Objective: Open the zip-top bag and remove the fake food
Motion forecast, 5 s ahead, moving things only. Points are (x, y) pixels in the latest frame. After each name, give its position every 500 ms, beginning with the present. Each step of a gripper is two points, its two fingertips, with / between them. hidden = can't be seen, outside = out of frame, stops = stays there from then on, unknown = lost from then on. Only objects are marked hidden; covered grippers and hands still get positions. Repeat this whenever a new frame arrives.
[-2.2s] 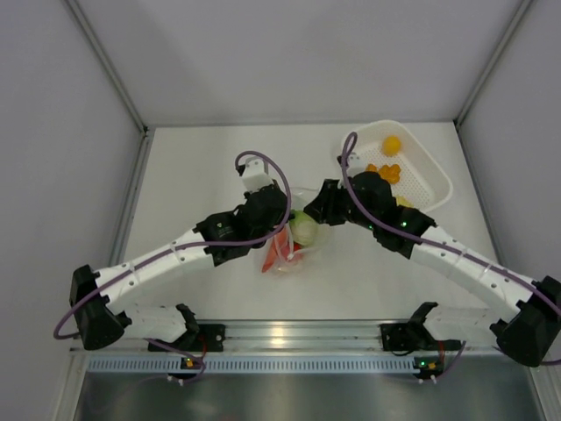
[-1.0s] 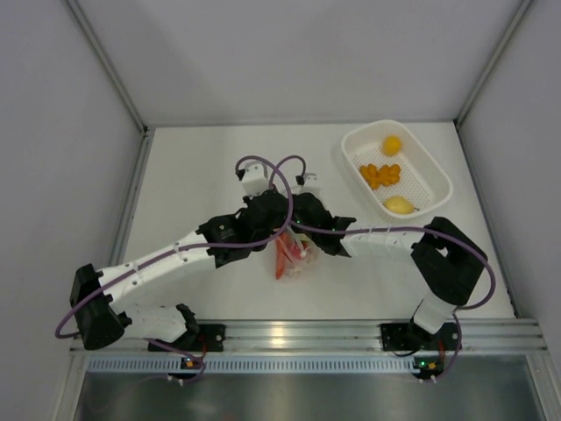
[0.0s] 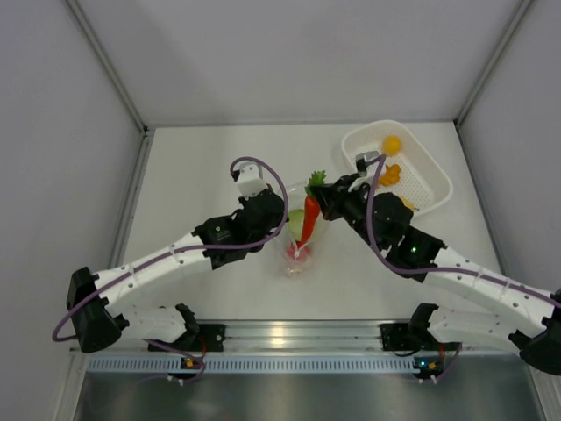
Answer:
toy carrot with green leaves: (310, 210) (350, 198) (390, 186) (410, 189) stops
green toy cabbage: (301, 225) (299, 227) (298, 229) (295, 232) (294, 231) (293, 233) hidden hidden hidden hidden (280, 224)
red toy tomato: (297, 253) (293, 254) (290, 254) (283, 257) (285, 257) (284, 257) (291, 259) (292, 265) (295, 269) (321, 261) (317, 260)
robot's left gripper: (280, 203)/(280, 203) (277, 203)/(277, 203) (281, 205)/(281, 205) (283, 206)/(283, 206) (282, 206)/(282, 206) (284, 207)/(284, 207) (277, 213)/(277, 213) (272, 216)/(272, 216) (272, 216)/(272, 216) (271, 215)/(271, 215) (264, 217)/(264, 217)
robot's right gripper: (313, 184)/(314, 184) (404, 126)/(405, 126) (422, 148)/(422, 149) (394, 154)/(422, 165) (309, 184)/(321, 181) (289, 216)/(298, 213) (282, 218)/(299, 213) (271, 235)/(298, 226) (285, 242)/(303, 236) (285, 228)/(304, 220) (270, 236)/(284, 220)

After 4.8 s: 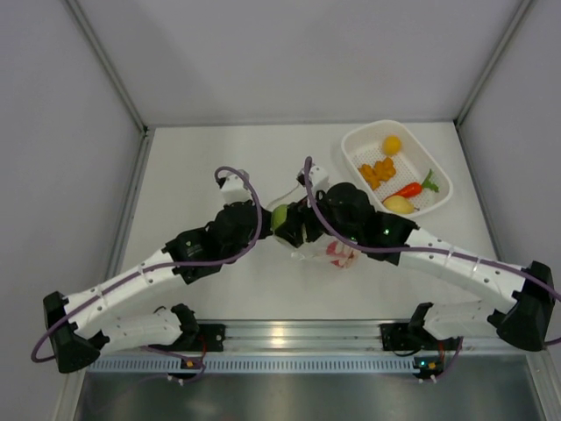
clear zip-top bag: (311, 235) (284, 236) (271, 229) (275, 226) (280, 228) (282, 229) (281, 229) (277, 233) (270, 241) (263, 250) (261, 255)
green toy cabbage: (285, 220) (278, 231) (323, 212) (392, 169) hidden hidden (408, 167) stops
red toy tomato: (340, 253) (286, 259) (257, 251) (264, 252) (267, 257) (267, 258) (266, 258) (264, 260) (257, 265) (253, 268) (251, 269)
robot's left gripper: (270, 214)/(270, 214) (259, 217)/(259, 217) (246, 205)/(246, 205) (251, 206)/(251, 206) (257, 209)/(257, 209) (269, 212)/(269, 212) (268, 211)/(268, 211) (264, 216)/(264, 216) (257, 222)/(257, 222) (241, 234)/(241, 234) (240, 237)/(240, 237)
robot's right gripper: (277, 230)/(293, 218) (267, 243)/(280, 225) (296, 227)/(312, 210) (397, 174)/(420, 179) (389, 172)/(416, 179) (355, 172)/(372, 174) (285, 225)/(294, 222) (272, 233)/(281, 231) (257, 241)/(270, 240) (245, 267)/(263, 262) (238, 273)/(259, 266)

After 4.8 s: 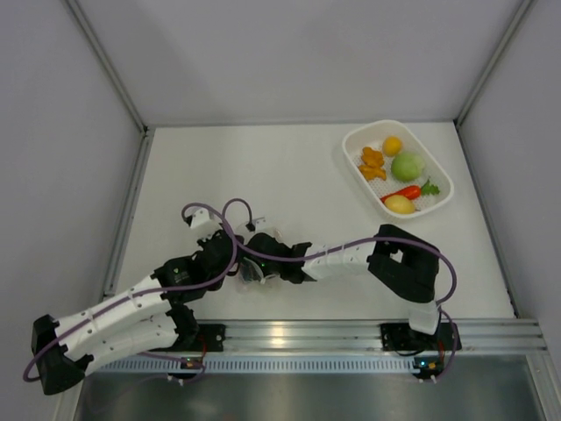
clear zip-top bag: (260, 256) (261, 253) (260, 250) (253, 247) (246, 241) (251, 242) (261, 243) (262, 245) (260, 247) (258, 241) (252, 230)
red toy tomato: (251, 269) (252, 269) hidden hidden hidden (252, 239) (261, 233) hidden hidden (265, 228) (303, 202)
robot's left gripper: (241, 238)/(241, 238) (243, 236)/(243, 236) (247, 235)/(247, 235) (245, 232)/(245, 232) (247, 241)/(247, 241) (240, 240)/(240, 240) (252, 231)/(252, 231) (227, 223)/(227, 223) (230, 225)/(230, 225) (232, 229)/(232, 229) (232, 208)/(232, 208)
robot's right gripper: (241, 276)/(259, 270) (242, 267)/(263, 259) (242, 260)/(261, 247) (230, 245)/(249, 231) (219, 243)/(237, 229) (227, 245)/(240, 235) (242, 237)/(256, 227) (254, 246)/(269, 235) (241, 251)/(253, 234) (257, 242)/(268, 223) (307, 165)/(327, 159)

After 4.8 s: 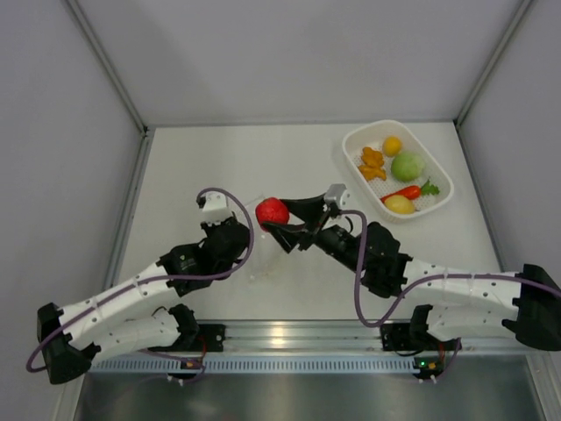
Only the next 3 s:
clear zip-top bag: (261, 239) (241, 220) (233, 214) (245, 220) (251, 223) stops
red toy tomato: (272, 213) (340, 190) (379, 179) (382, 181) stops
robot's left gripper: (235, 225)/(235, 225) (217, 187)/(217, 187) (215, 188)/(215, 188) (229, 182)/(255, 181) (187, 189)/(222, 180) (146, 214)/(182, 205) (147, 214)/(182, 203)
robot's right gripper: (264, 219)/(277, 201) (366, 153)/(386, 154) (366, 170)/(397, 173) (368, 188)/(398, 188) (401, 202)/(438, 201) (430, 216)/(472, 217) (418, 217)/(458, 218)

